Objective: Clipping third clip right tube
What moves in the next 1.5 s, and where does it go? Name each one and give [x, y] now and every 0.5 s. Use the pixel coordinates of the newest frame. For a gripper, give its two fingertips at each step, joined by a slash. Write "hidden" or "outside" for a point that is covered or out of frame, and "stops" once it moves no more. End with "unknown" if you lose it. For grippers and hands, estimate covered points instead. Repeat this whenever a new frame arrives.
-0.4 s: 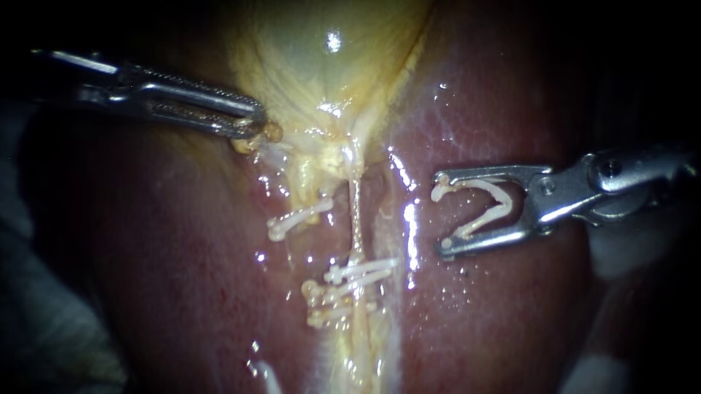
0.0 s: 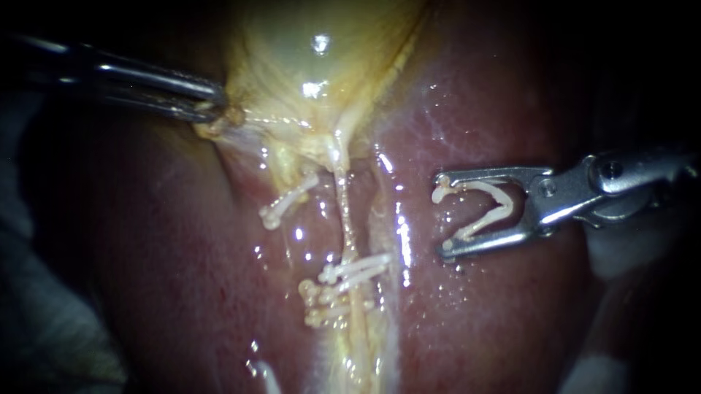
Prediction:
white surgical clip: [473, 210] [438, 203] [379, 208] [334, 217]
yellow-green gallbladder: [322, 70] [309, 67] stops
left gripper: [226, 96]/[216, 115] [207, 85]/[198, 106] stops
right gripper: [436, 177]/[442, 255] [404, 168]/[401, 240] [349, 179]/[340, 239] [301, 191]/[294, 245]

